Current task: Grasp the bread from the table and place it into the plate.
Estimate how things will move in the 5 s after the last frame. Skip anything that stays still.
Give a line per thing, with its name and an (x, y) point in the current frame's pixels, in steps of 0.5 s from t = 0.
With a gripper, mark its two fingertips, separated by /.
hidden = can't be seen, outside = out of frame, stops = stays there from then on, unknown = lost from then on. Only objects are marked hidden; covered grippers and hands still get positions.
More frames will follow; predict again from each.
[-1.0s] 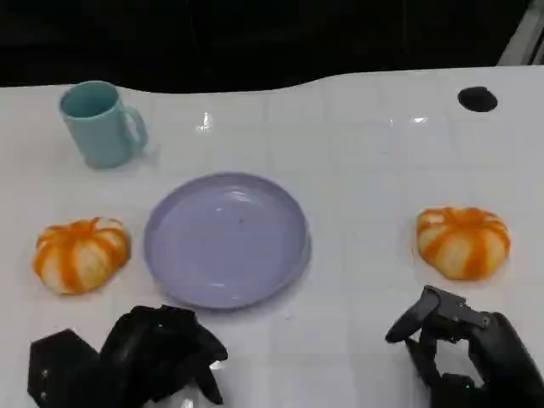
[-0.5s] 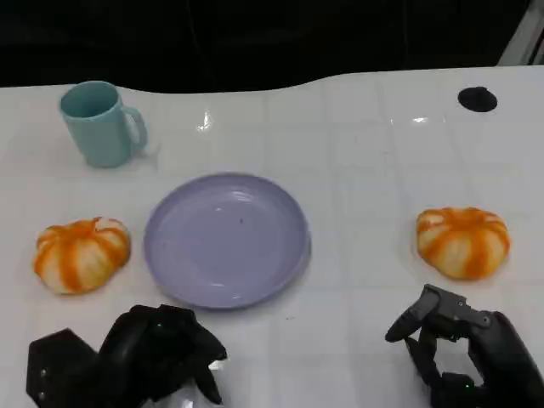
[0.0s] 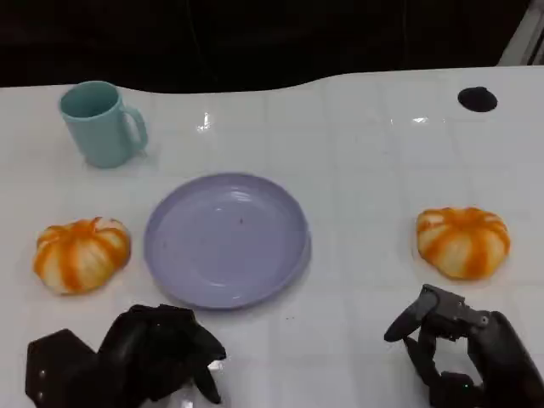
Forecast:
orange-striped bread roll: (463, 242) (463, 242) (463, 242) (463, 242) (463, 242) (463, 242) (456, 244) (434, 228) (369, 214) (285, 214) (246, 223)
left gripper: (218, 402)/(224, 357) (218, 402)/(224, 357) (220, 403)/(226, 358) (221, 403)/(227, 358) (223, 404)/(229, 358) (224, 406)/(229, 363) (224, 406)/(230, 363) (226, 406)/(230, 363) (227, 406)/(232, 363) (230, 406)/(236, 364) (233, 406)/(239, 365)
right gripper: (405, 338)/(386, 339) (400, 319)/(380, 294) (420, 306)/(403, 255) (441, 293)/(426, 216) (453, 287)/(436, 196) (451, 288)/(436, 205) (441, 277)/(426, 235) (422, 267)/(408, 225) (363, 255)/(347, 214) (286, 254)/(264, 211) (247, 260)/(222, 216)

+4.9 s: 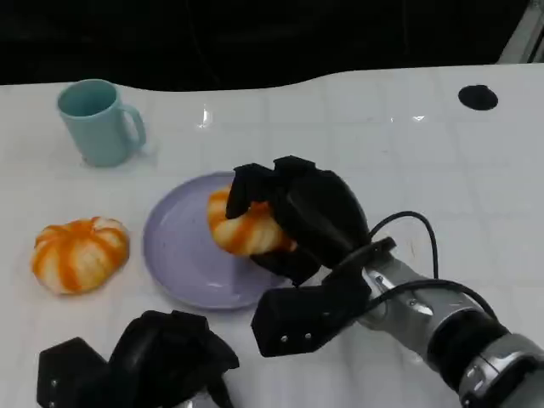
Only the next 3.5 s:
orange-striped bread roll: (252, 220) (226, 236) (223, 249) (221, 261) stops
right gripper: (252, 257)/(229, 217) (230, 272)/(197, 213) (247, 274)/(219, 199) (263, 277)/(240, 186) (327, 287)/(308, 237) (393, 308)/(378, 304) (410, 342)/(396, 343) (410, 352)/(396, 351)

